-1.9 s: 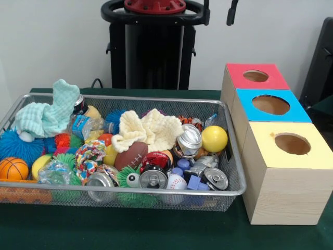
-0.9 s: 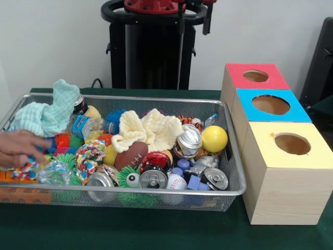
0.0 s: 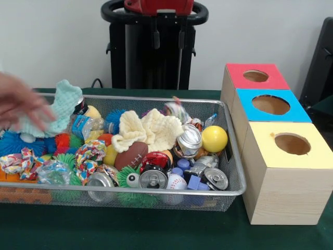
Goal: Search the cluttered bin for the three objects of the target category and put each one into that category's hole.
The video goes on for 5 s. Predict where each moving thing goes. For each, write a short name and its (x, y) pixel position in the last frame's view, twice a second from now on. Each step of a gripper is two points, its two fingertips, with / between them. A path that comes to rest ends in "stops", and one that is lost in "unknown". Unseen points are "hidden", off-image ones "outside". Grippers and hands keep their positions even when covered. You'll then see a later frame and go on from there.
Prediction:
gripper: (177, 46)/(158, 46) (167, 55)/(147, 56) (164, 73)/(144, 74) (170, 105)/(150, 108) (171, 117)/(151, 120) (173, 122)/(154, 126) (167, 126)/(149, 130) (170, 134)/(152, 138) (171, 141)/(154, 146) (165, 146)/(161, 147) (164, 146)/(164, 146)

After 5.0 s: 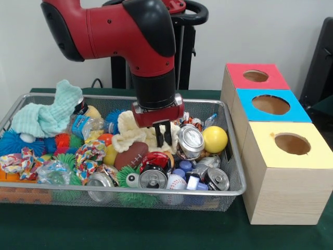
cream cloth: (146, 132) (141, 128) (132, 108) (107, 107) (99, 107) (95, 110) (82, 122) (72, 132) (70, 125) (92, 108) (132, 95)
crushed silver can: (190, 143) (185, 143) stops
gripper: (164, 146)/(164, 146) (161, 127)/(161, 127) (134, 73)/(134, 73) (111, 58)/(111, 58) (100, 54)/(100, 54) (91, 59)/(91, 59) (74, 70)/(74, 70) (62, 82)/(62, 82) (64, 77)/(64, 77) (91, 48)/(91, 48) (139, 36)/(139, 36)

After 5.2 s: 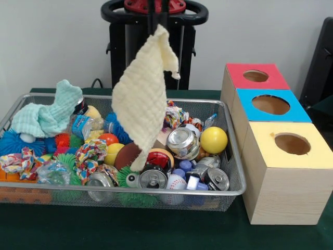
cream cloth: (144, 94) (164, 89) (168, 133) stops
gripper: (159, 33)/(159, 33) (176, 28)/(176, 28) (188, 31)/(166, 33) (180, 34)/(158, 36) (159, 43)/(136, 46) (113, 52)/(89, 54) (87, 65)/(65, 67) (82, 85)/(61, 87) (83, 97)/(64, 99) (95, 107)/(77, 111) (99, 113)/(82, 117)

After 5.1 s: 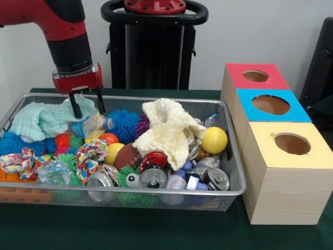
mint green cloth: (51, 118) (50, 118) (53, 114) (62, 104) (94, 83) (121, 64) (133, 58) (153, 56) (183, 52) (216, 64) (217, 133)
gripper: (99, 114)/(82, 118) (93, 118)/(93, 118) (99, 109)/(99, 109) (97, 79)/(97, 79) (110, 38)/(110, 38) outside outside outside outside outside outside

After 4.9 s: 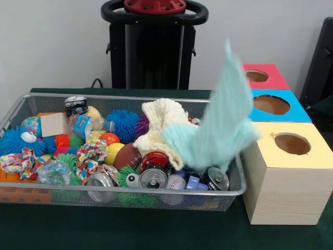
mint green cloth: (219, 127) (209, 158) stops
gripper: outside outside outside (208, 20)/(183, 20) (171, 47)/(148, 47) (143, 61)/(123, 60) (119, 77)/(101, 77) (123, 87)/(107, 88) (139, 94)/(125, 96) (144, 95)/(130, 98) (133, 91)/(118, 93)

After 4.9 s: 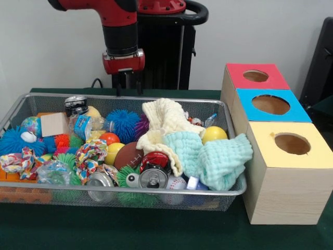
plastic bottle with blue label: (91, 127) (91, 127) (91, 127) (91, 127) (91, 127) (91, 127) (91, 127) (92, 127) (96, 131) (104, 136) (107, 139)
red-orange ball: (109, 142) (109, 142) (109, 142) (109, 142) (109, 142) (109, 142) (109, 142) (109, 142) (124, 140) (138, 140) (144, 144)
gripper: (138, 93)/(122, 96) (126, 83)/(109, 84) (130, 86)/(113, 87) (131, 102)/(113, 104) (118, 113)/(100, 116) (108, 118)/(89, 120) (95, 116)/(76, 118) (88, 117)/(70, 119) (94, 126)/(77, 129) (96, 134)/(85, 136) (94, 136)/(94, 136)

